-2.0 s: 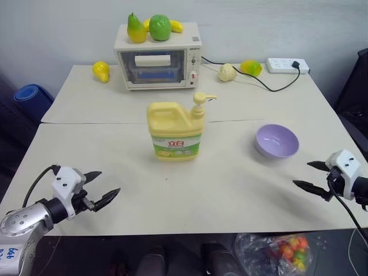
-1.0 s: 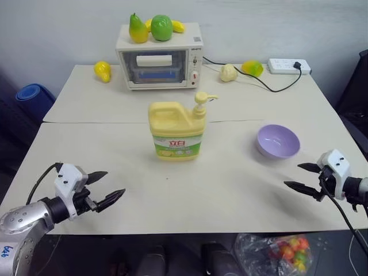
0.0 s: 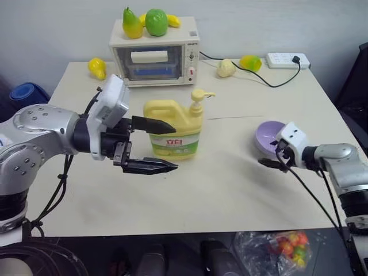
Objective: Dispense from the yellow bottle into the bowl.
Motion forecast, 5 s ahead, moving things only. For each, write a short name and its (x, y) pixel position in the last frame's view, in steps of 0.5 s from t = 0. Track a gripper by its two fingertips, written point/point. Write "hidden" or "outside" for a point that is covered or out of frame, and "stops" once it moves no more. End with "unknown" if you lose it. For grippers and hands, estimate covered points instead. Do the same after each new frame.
purple bowl: (275, 139) (275, 138) (273, 140) (247, 106) (234, 111) (229, 109) (226, 104) (225, 99) (225, 100) (225, 98) (226, 95)
left gripper: (177, 131)/(178, 166) (182, 128)/(184, 163) (182, 122)/(185, 156) (181, 48)/(197, 68) (192, 57)/(203, 76) (196, 69)/(203, 82) (198, 79)/(201, 84) (200, 83)/(201, 86) stops
right gripper: (270, 143)/(257, 160) (263, 145)/(256, 151) (262, 148)/(255, 152) (244, 120)/(237, 128) (233, 124)/(228, 132) (229, 123)/(224, 132) (227, 117)/(223, 127) (228, 114)/(223, 123) (229, 116)/(225, 125) (228, 114)/(224, 124) (229, 112)/(226, 121)

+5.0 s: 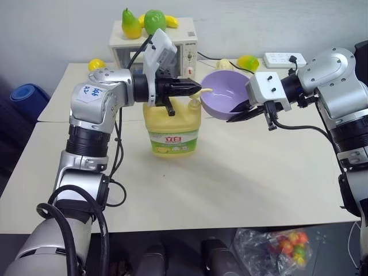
purple bowl: (226, 95) (227, 98) (227, 100) (227, 103) (228, 106) (229, 104) (237, 106) (253, 121) (274, 141) stops
left gripper: (201, 86)/(202, 88) (201, 86)/(202, 89) (201, 90)/(202, 92) (201, 93)/(202, 95) (202, 96)/(203, 98) (198, 91)/(200, 93) (191, 79)/(193, 82) (189, 70)/(190, 72) (184, 117)/(185, 120) (178, 130)/(179, 133) (143, 132)/(146, 142)
right gripper: (229, 112)/(226, 121) (232, 114)/(228, 124) (232, 115)/(228, 125) (233, 117)/(228, 127) (233, 120)/(229, 130) (234, 119)/(230, 129) (240, 121)/(235, 130) (252, 133)/(246, 140) (265, 150)/(259, 155) (264, 150)/(255, 164) (298, 138)/(288, 155)

